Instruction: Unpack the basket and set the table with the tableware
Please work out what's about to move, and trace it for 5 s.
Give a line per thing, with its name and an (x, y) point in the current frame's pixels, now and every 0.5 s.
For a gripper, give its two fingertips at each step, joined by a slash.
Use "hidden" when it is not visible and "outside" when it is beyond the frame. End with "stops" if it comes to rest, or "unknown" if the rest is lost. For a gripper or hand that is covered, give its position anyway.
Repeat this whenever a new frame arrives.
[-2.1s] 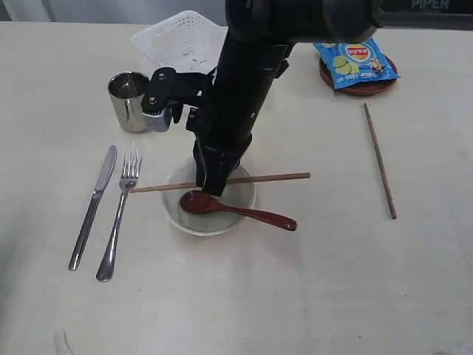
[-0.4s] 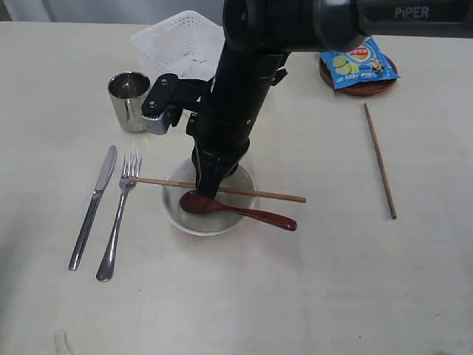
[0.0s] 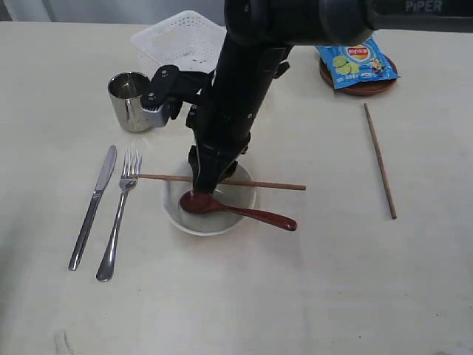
light brown wooden chopstick: (220, 182) (220, 156) (223, 160) (223, 160) (223, 155) (221, 132) (220, 120) (219, 162) (210, 179) (210, 182) (212, 184)
robot's right gripper: (199, 191)/(206, 169) (294, 74)/(312, 60) (276, 119)/(288, 103) (285, 171)/(293, 155) (276, 173)/(280, 162) (283, 166)/(284, 164) (276, 131)/(276, 128) (285, 173)/(285, 170) (278, 180)/(278, 177) (279, 181)/(279, 178) (282, 187)/(282, 183)

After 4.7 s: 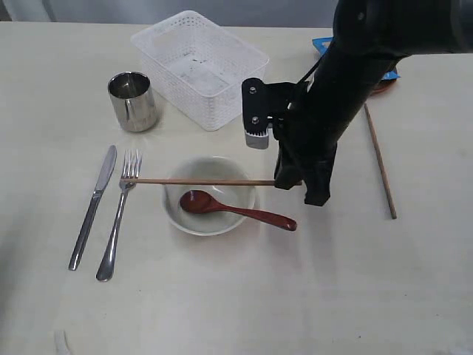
light brown wooden chopstick: (211, 182) (213, 185) (215, 188) (213, 192) stops
dark brown wooden chopstick: (380, 161) (380, 161) (380, 161) (380, 161) (380, 161) (380, 161) (380, 156) (328, 142) (240, 121) (212, 164) (210, 177)
robot's right gripper: (280, 184)/(280, 180) (282, 187)/(281, 184) (282, 191)/(281, 186) (279, 179)/(279, 157) (347, 115)/(368, 106) (376, 159)/(399, 156) (382, 168)/(385, 168) (334, 100)/(337, 99) (257, 128)/(257, 124) (228, 171)/(228, 168) (227, 177)/(226, 173)

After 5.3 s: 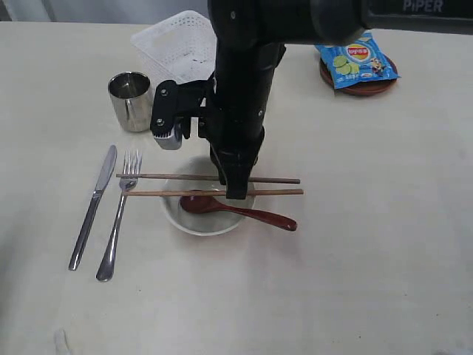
dark brown wooden chopstick: (208, 178) (208, 178) (210, 169) (210, 176) (209, 183) (209, 183) (209, 183) (207, 183) (204, 166) (206, 159) (208, 152)
robot's right gripper: (227, 181)/(227, 178) (228, 182)/(227, 178) (225, 188)/(226, 169) (221, 181)/(222, 163) (246, 148)/(248, 130) (284, 115)/(286, 100) (275, 147)/(274, 133) (264, 161)/(261, 147) (268, 159)/(267, 156) (333, 155)/(332, 153) (331, 123)/(331, 119)

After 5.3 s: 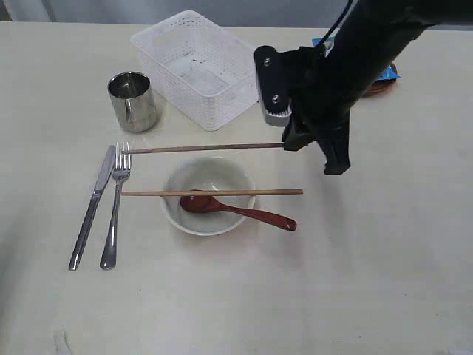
dark brown wooden chopstick: (209, 148) (202, 153) (207, 160) (209, 168) (205, 176) (203, 183) (205, 183) (206, 183) (206, 182) stops
robot's right gripper: (288, 147)/(287, 143) (280, 152)/(279, 149) (289, 162)/(288, 159) (288, 168)/(288, 165) (284, 176)/(283, 172) (280, 183)/(279, 180) (282, 186)/(281, 183) (282, 187)/(282, 183) (282, 187)/(282, 183) (283, 182)/(282, 178) (283, 182)/(282, 179)

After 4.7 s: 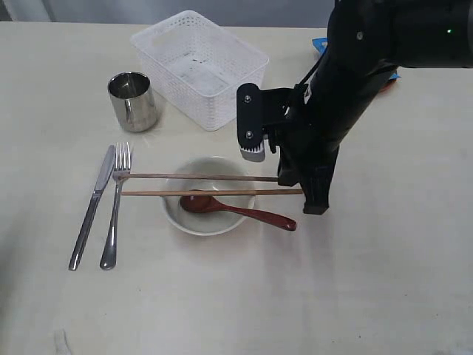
dark brown wooden chopstick: (208, 177) (205, 180) (209, 162) (211, 147) (210, 138) (209, 135) (209, 135) (209, 135) (209, 135) (209, 134) (229, 129)
robot's right gripper: (284, 181)/(284, 178) (282, 183)/(282, 179) (280, 184)/(279, 164) (276, 163)/(277, 143) (297, 133)/(300, 113) (330, 96)/(342, 81) (280, 120)/(287, 108) (280, 138)/(282, 125) (270, 139)/(271, 126) (266, 143)/(267, 133) (293, 142)/(292, 140)

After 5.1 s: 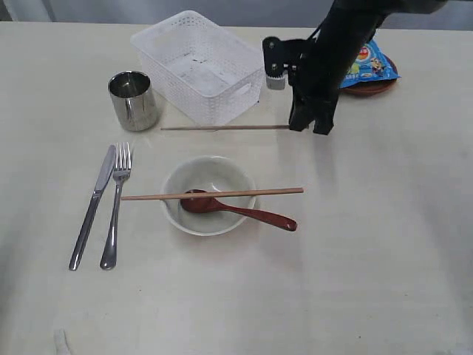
dark brown wooden chopstick: (234, 128) (226, 131) (204, 162) (198, 176) (202, 169) (229, 108) (211, 166) (204, 191) (206, 199) (208, 207) (208, 207)
robot's right gripper: (292, 129)/(292, 127) (309, 128)/(308, 125) (265, 161)/(265, 157) (299, 181)/(298, 177) (289, 163)/(288, 159) (305, 123)/(305, 120) (291, 170)/(291, 167) (286, 188)/(286, 184) (287, 190)/(286, 184) (285, 184)/(284, 164) (270, 120)/(280, 104)

